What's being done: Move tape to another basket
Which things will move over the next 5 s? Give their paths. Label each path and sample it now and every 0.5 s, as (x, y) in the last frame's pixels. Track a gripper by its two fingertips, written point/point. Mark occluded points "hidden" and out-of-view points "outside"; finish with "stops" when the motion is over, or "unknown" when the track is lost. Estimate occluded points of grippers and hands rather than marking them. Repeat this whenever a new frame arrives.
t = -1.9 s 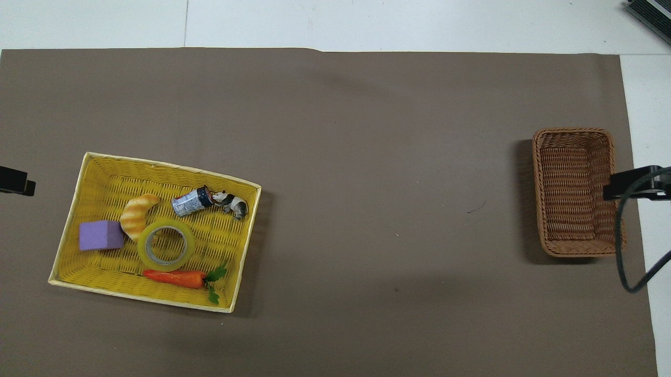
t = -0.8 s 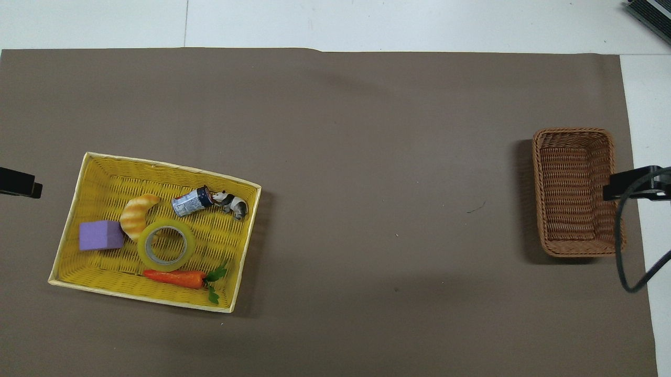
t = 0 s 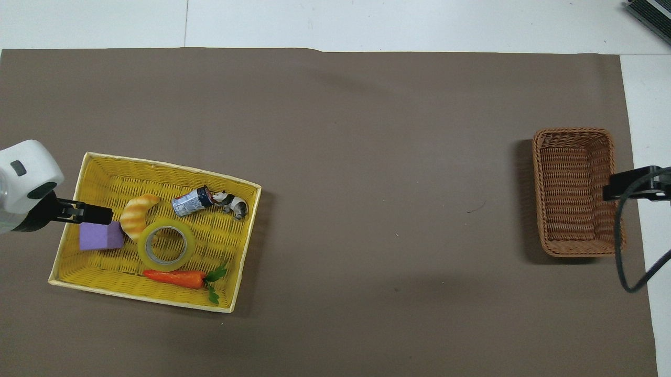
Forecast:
yellow tape roll: (167, 244) (167, 244) (167, 244) (167, 244) (163, 240) (128, 219) (90, 220) (105, 215) (159, 206) (229, 195) (295, 189)
robot's left gripper: (106, 216)/(57, 210) (135, 229)/(91, 223) (146, 237)/(104, 231) (158, 247)/(133, 244) (148, 239)/(138, 238) (111, 212)/(100, 211) (71, 218)/(58, 217) (72, 214)/(58, 215) (149, 213)/(138, 213) (221, 197)/(210, 199) (274, 192)/(263, 195)
robot's right gripper: outside/(610, 196) outside/(610, 196) outside/(610, 196) outside/(611, 197) outside/(611, 197) outside/(609, 198) (595, 192)/(543, 195) (503, 194)/(456, 192) (446, 206)/(403, 203) (403, 213)/(361, 210) (384, 216)/(344, 209)

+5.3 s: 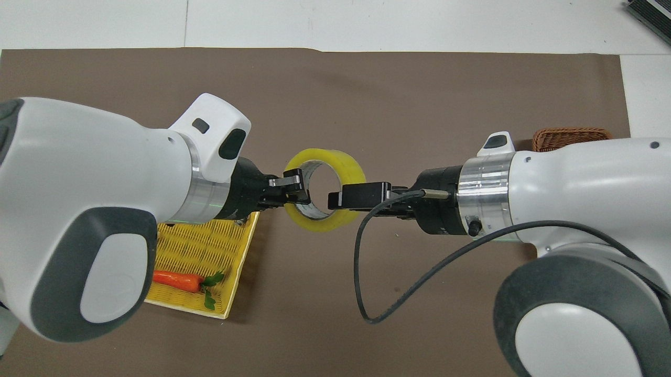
yellow tape roll: (324, 190) (348, 193) (353, 191) (370, 189) (455, 190) (554, 185) (586, 186) (582, 193) (575, 191) stops
robot's left gripper: (304, 195)/(293, 199) (326, 198)/(314, 201) (334, 199)/(320, 204) (330, 172)/(287, 203) (312, 154)/(273, 192) (214, 150)/(172, 178) (101, 155)/(51, 172) (14, 175)/outside (13, 176)/outside (17, 169)/outside (17, 170)/outside
robot's right gripper: (374, 210)/(334, 203) (376, 203)/(342, 198) (362, 202)/(355, 201) (372, 201)/(372, 201) (444, 206)/(444, 206) (570, 201)/(570, 201) (577, 185)/(577, 185) (580, 197)/(580, 197) (578, 195)/(574, 195) (589, 190)/(574, 190) (623, 152)/(595, 158)

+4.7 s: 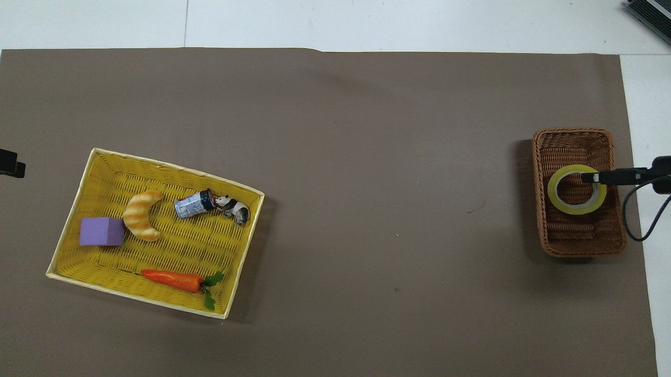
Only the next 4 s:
robot's right gripper: (604, 178)/(584, 180) (628, 141)/(594, 147) (624, 139)/(581, 142) (597, 159)/(548, 154) (617, 181)/(562, 171) outside/(616, 183) (670, 201)/(607, 192) (670, 203)/(607, 197) outside/(612, 198)

